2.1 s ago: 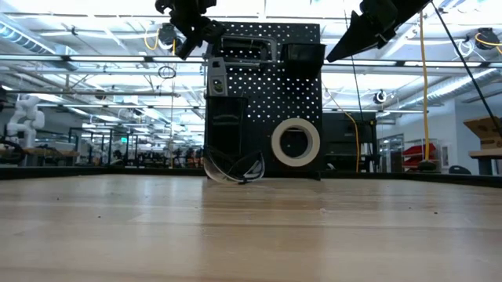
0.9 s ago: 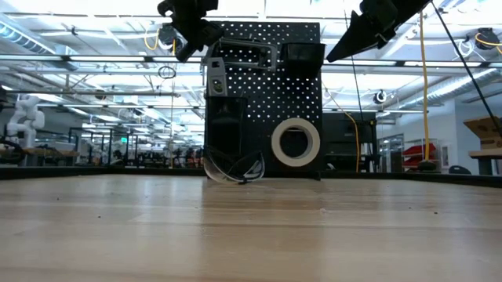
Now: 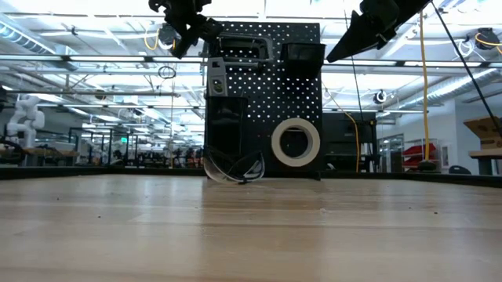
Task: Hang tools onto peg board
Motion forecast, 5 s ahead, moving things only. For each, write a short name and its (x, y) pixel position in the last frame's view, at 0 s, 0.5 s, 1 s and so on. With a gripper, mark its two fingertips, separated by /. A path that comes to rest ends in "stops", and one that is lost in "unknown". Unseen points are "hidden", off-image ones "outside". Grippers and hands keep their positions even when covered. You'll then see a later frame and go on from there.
robot's left gripper: (188, 38)/(196, 43) (193, 44)/(201, 48) (195, 45)/(203, 50) (200, 44)/(207, 49) (199, 44)/(208, 50) (197, 41)/(207, 48) (198, 43)/(206, 51) (197, 43)/(206, 53) (196, 40)/(208, 54) (199, 35)/(210, 49) (199, 24)/(210, 40)

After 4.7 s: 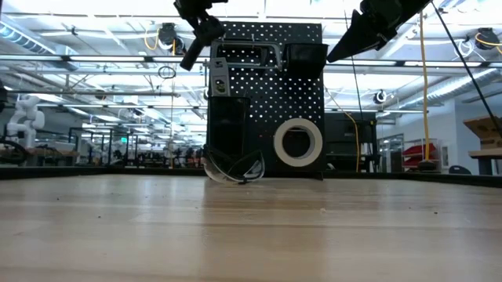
robot's left gripper: (198, 28)/(209, 44) (195, 11)/(208, 27) outside (148, 27)/(151, 20) (127, 80)/(123, 78) (127, 83)/(127, 83) (188, 59)/(188, 59) (224, 59)/(224, 59) (221, 109)/(223, 107) (216, 144)/(223, 145) (218, 153)/(226, 155)
robot's right gripper: (328, 61)/(328, 61) (328, 61)/(328, 61) (328, 61)/(328, 61) (327, 64)/(327, 64) (287, 103)/(288, 104) (257, 120)/(266, 126) (264, 134)/(272, 141) (336, 132)/(343, 132) (350, 118)/(358, 118) stops

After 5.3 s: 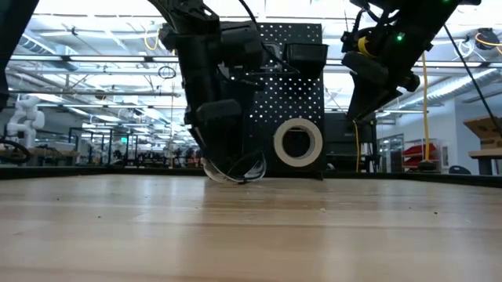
clear safety glasses: (234, 168) (235, 168) (238, 110) (244, 45) hidden hidden hidden hidden (260, 20) (257, 9) (259, 17)
robot's left gripper: (213, 162)/(219, 165) (215, 166)/(216, 167) (217, 120)/(217, 120) outside outside outside outside outside outside (231, 7)/(231, 5) (239, 14)/(239, 13)
robot's right gripper: (349, 119)/(356, 118) (349, 119)/(356, 118) (350, 118)/(357, 118) (348, 96)/(355, 99) (335, 21)/(338, 27) outside outside outside outside outside outside

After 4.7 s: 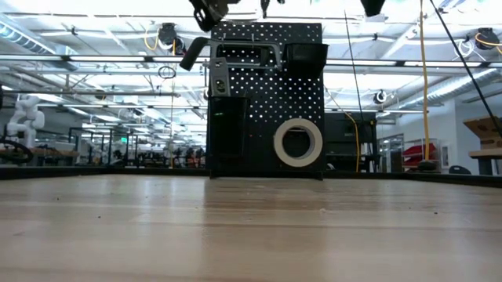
clear safety glasses: (255, 2) (262, 27) (262, 49) (261, 63) (264, 73) (267, 82) (274, 81) (292, 41) (309, 0) (309, 6) (314, 23)
robot's left gripper: outside (239, 27)/(238, 25) (234, 52)/(233, 50) (233, 53)/(232, 51) (233, 53)/(233, 52) (238, 66)/(232, 52) (223, 12)/outside outside outside stops
robot's right gripper: outside outside (305, 10)/(301, 33) (302, 41)/(300, 61) (300, 56)/(299, 58) (304, 57)/(303, 59) (310, 63)/(310, 65) (326, 1)/(326, 3) outside outside (326, 15)/(327, 17)

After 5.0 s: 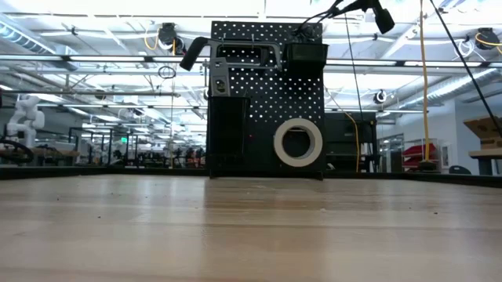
clear safety glasses: (314, 23) (312, 27) (311, 28) (311, 29) (310, 29) (310, 31) (310, 35) (311, 39) stops
robot's right gripper: (326, 15)/(327, 17) (323, 17)/(324, 19) (323, 16)/(325, 20) (324, 17)/(326, 20) (325, 16)/(327, 19) (324, 14)/(326, 17) (326, 19)/(328, 22) (324, 15)/(331, 27) outside/(337, 10) outside (330, 26)/(331, 26)

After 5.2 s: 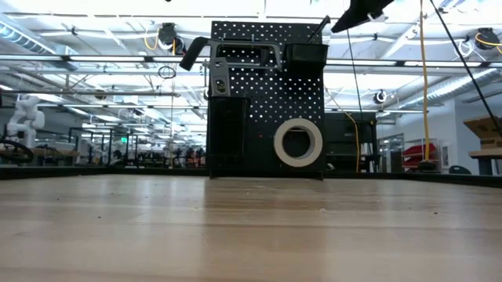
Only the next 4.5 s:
clear safety glasses: (311, 40) (311, 38) (311, 37) (314, 33) (315, 20) (302, 11) (280, 7) (257, 2) (248, 23) (234, 31)
masking tape roll: (298, 143) (298, 143) (298, 143) (301, 158) (304, 170) stops
robot's left gripper: outside outside outside outside outside outside outside (195, 3)/outside (177, 1)/outside (174, 1)/outside
robot's right gripper: (331, 31)/(334, 31) (325, 40)/(327, 40) (325, 32)/(326, 33) (321, 24)/(321, 24) (323, 2)/(323, 2) outside outside outside outside outside

